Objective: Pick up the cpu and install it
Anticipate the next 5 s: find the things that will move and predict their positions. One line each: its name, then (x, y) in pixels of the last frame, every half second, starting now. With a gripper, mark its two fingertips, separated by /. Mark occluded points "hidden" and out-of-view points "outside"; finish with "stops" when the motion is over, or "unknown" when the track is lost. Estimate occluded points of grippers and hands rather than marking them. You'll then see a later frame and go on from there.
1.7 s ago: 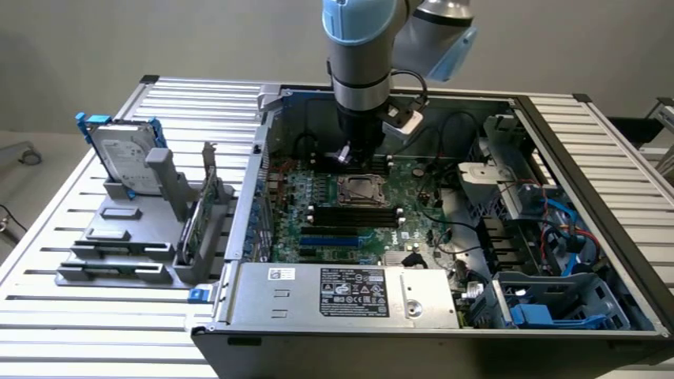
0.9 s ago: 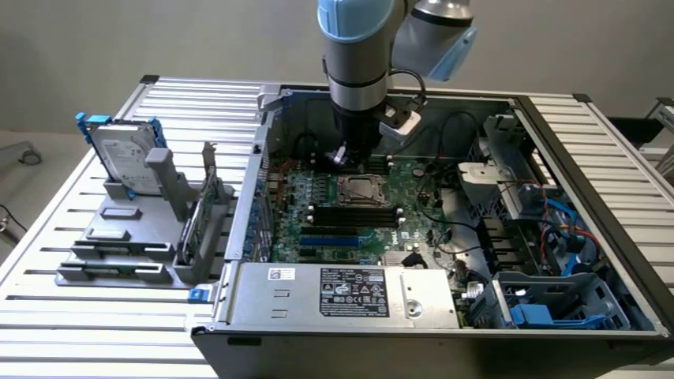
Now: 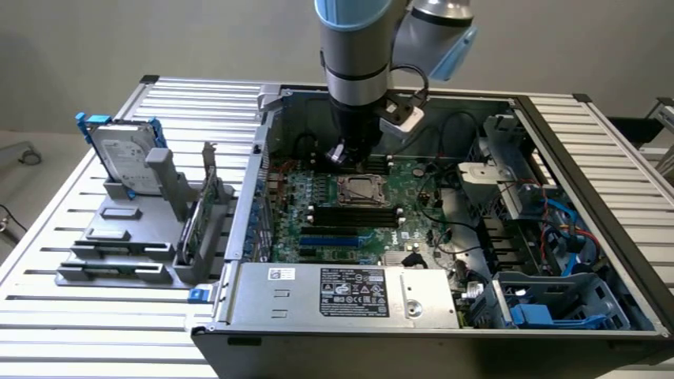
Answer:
gripper: (361, 169)/(361, 169) (362, 169)/(363, 169) (362, 173)/(362, 173) (353, 177)/(353, 177) (346, 181)/(347, 181) (346, 186)/(346, 185) (344, 189)/(344, 189) (342, 191)/(342, 191) (341, 191)/(341, 191) stops

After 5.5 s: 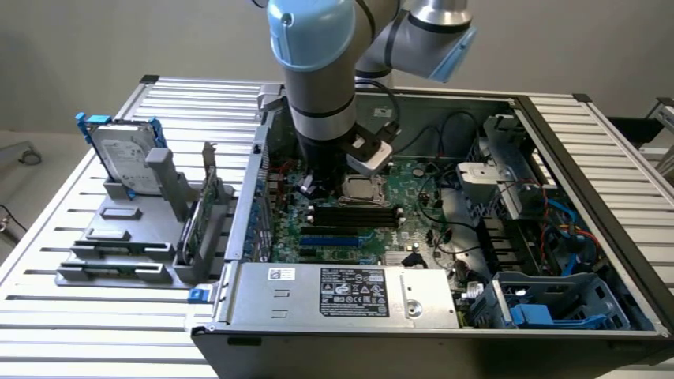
gripper: (336, 195)/(336, 195) (336, 196)/(336, 195) (335, 197)/(335, 196) (335, 197)/(335, 197) (334, 198)/(335, 198) (334, 198)/(334, 198) (334, 199)/(334, 199) (334, 196)/(334, 196) (334, 186)/(335, 186) (335, 177)/(335, 176) (336, 172)/(336, 171)

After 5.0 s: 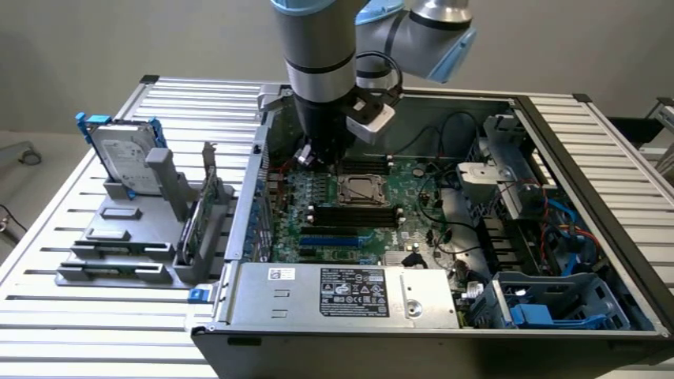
gripper: (336, 172)/(336, 171) (338, 174)/(338, 173) (340, 177)/(340, 177) (342, 181)/(342, 181) (343, 183)/(344, 182) (345, 188)/(345, 188) (345, 191)/(345, 191) (344, 192)/(344, 192) (340, 193)/(341, 193) stops

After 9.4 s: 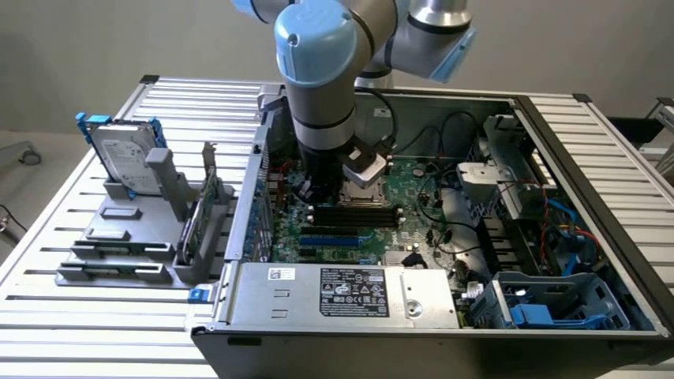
gripper: (334, 201)/(334, 200) (334, 201)/(334, 200) (334, 201)/(334, 201) (334, 201)/(334, 201) (334, 201)/(334, 201) (334, 198)/(334, 198) (334, 191)/(334, 191) (333, 184)/(333, 183) (332, 179)/(332, 178) (331, 175)/(331, 175) (329, 172)/(329, 172)

